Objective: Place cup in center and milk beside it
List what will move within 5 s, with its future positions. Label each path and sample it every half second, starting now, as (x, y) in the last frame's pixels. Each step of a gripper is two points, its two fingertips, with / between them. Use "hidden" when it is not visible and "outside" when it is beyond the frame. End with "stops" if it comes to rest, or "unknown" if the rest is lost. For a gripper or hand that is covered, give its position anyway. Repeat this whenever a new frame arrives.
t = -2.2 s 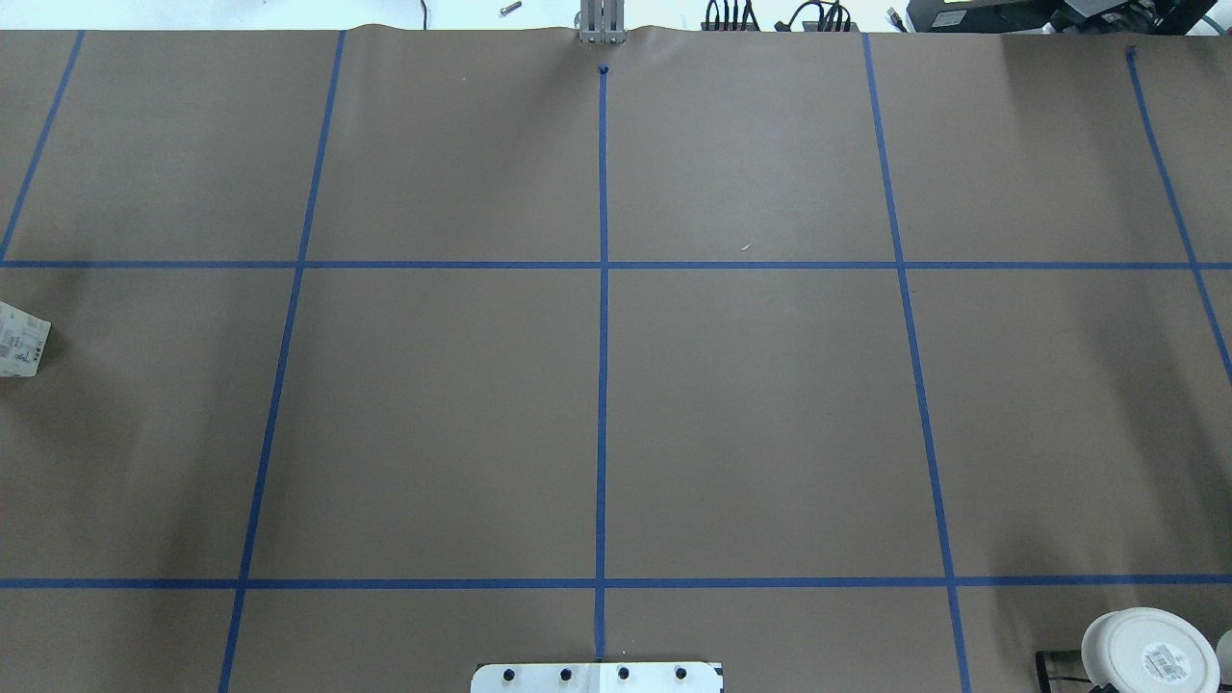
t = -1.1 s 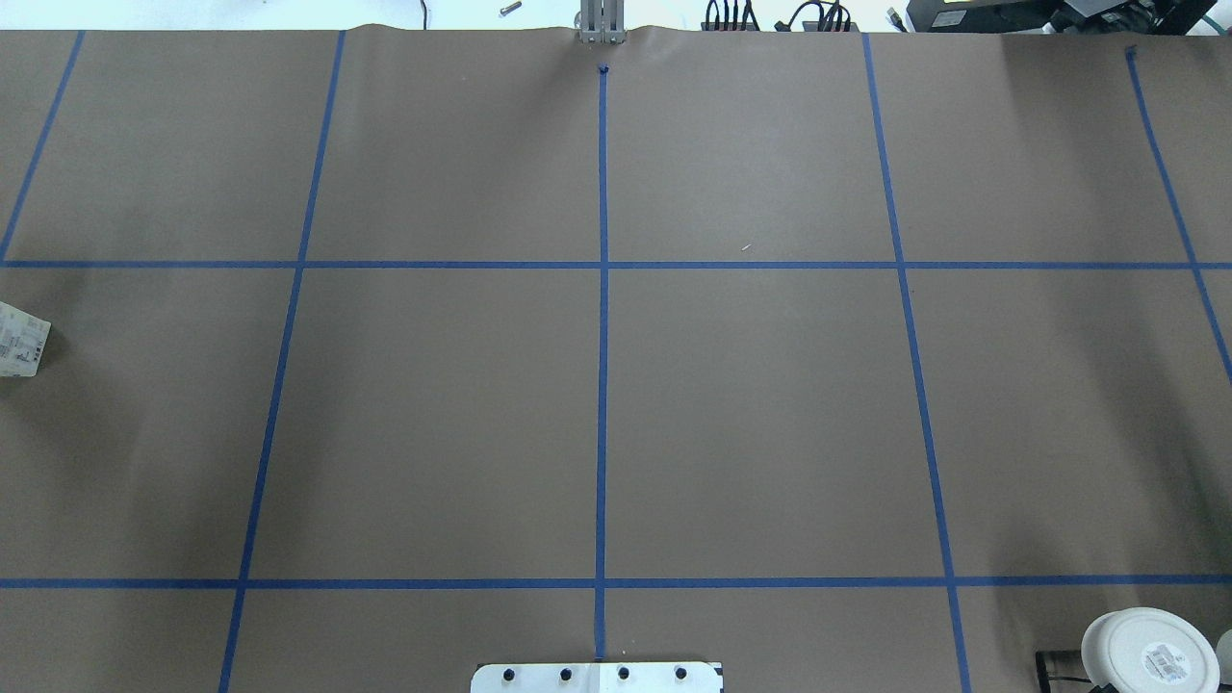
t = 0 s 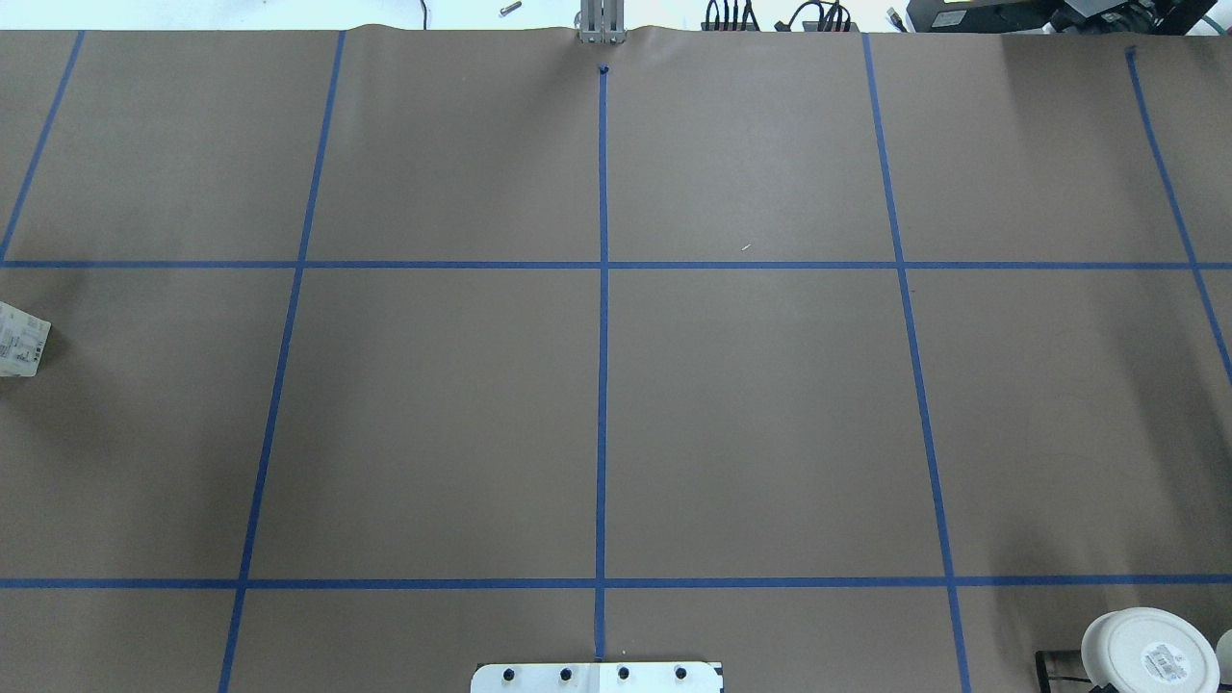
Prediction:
white mug: hidden hidden hidden hidden hidden (1222, 164) (1141, 159) (990, 199) (816, 275) (642, 351) (601, 373)
robot's right gripper: outside outside outside outside outside outside (1046, 146)/(1050, 146) (820, 245)/(824, 245) (635, 318)/(639, 318) (580, 367)/(583, 368) (564, 372)/(571, 373)

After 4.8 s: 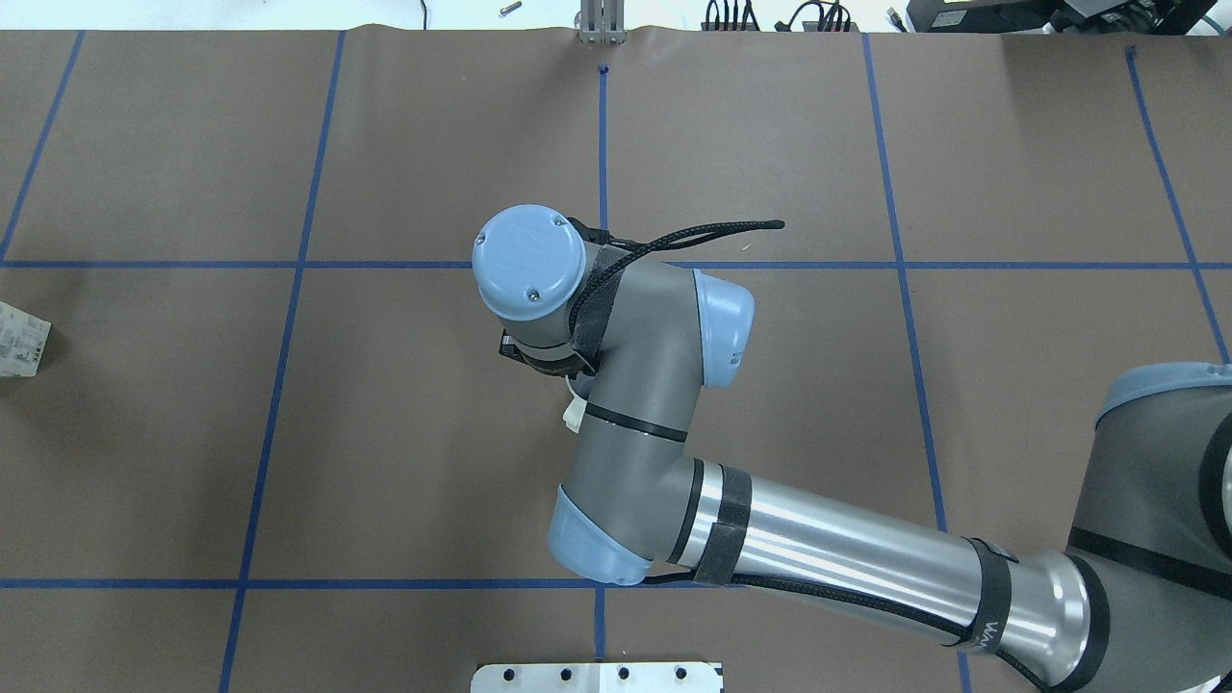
robot's right gripper: (569, 372)/(572, 372) (539, 355)/(581, 361) (598, 214)/(681, 221) (915, 100)/(994, 86) outside outside stops

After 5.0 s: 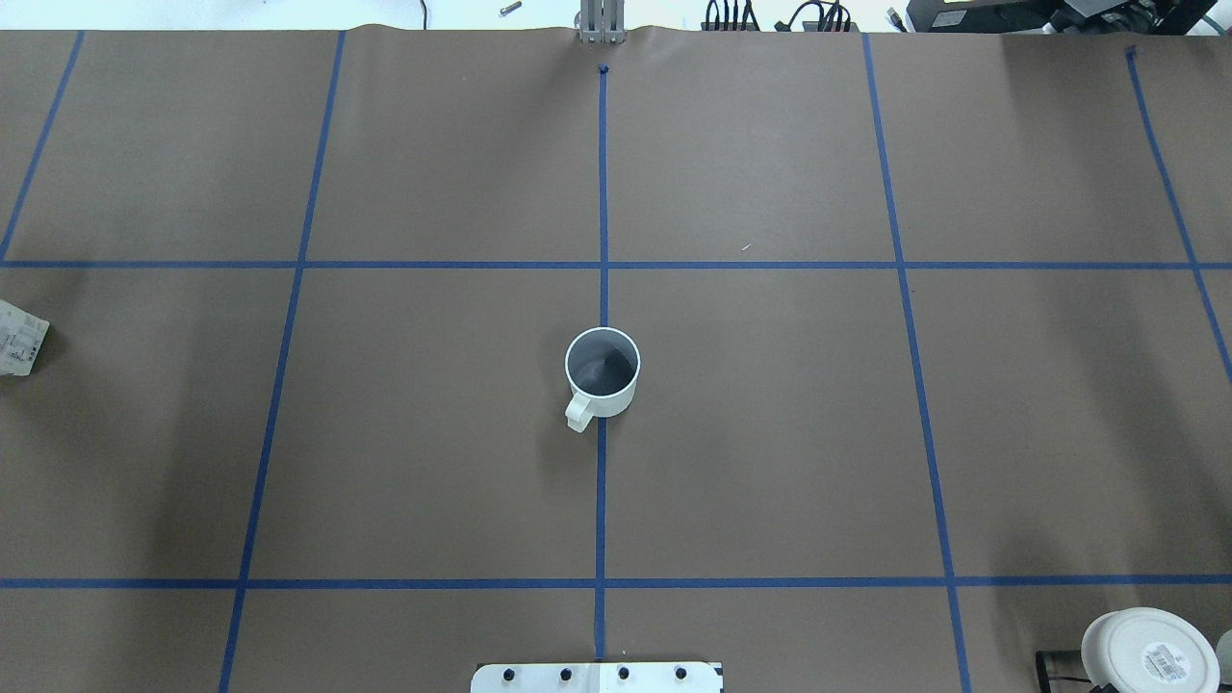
blue and white milk carton: (12, 337) (24, 308) (64, 253) (338, 287) (449, 334) (484, 349) (510, 359) (524, 354) stops
robot's left gripper: outside outside (54, 211)/(100, 208) (305, 256)/(351, 248) (418, 299)/(465, 293) (466, 315)/(512, 312) (479, 328)/(523, 326) (454, 311)/(536, 307) (412, 258)/(501, 251) (229, 181)/(323, 190) outside/(46, 173)

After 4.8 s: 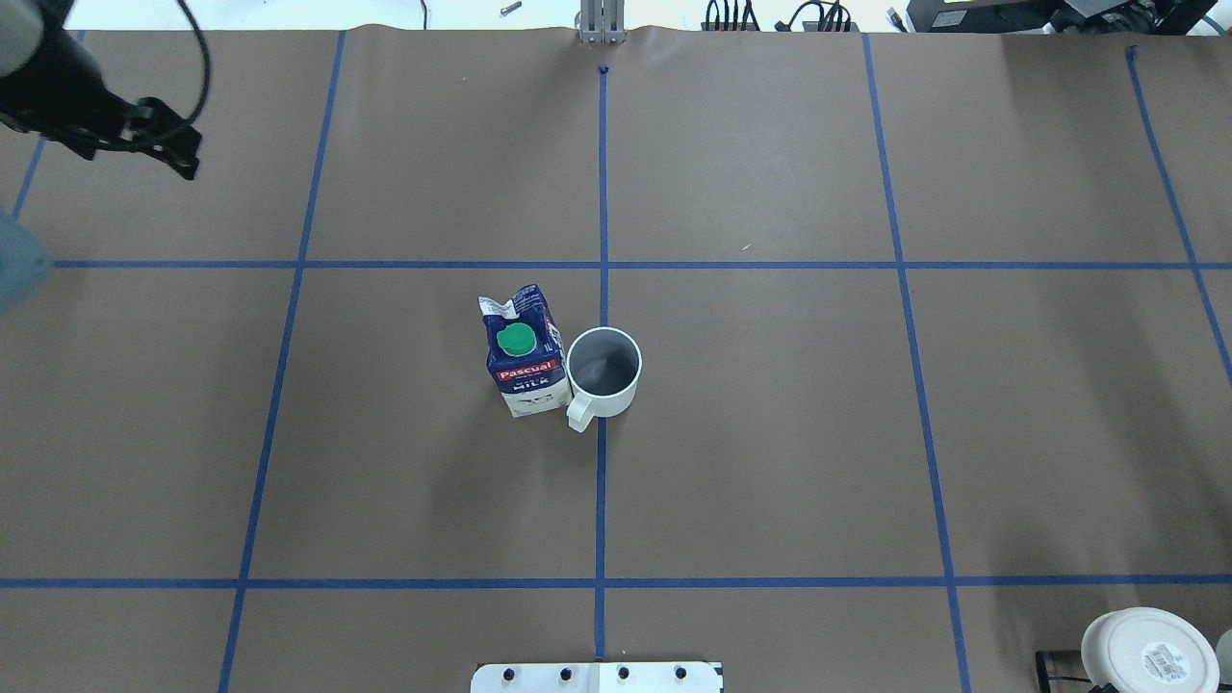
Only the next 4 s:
robot's left gripper: (93, 155)/(187, 174) outside outside outside outside outside outside outside outside

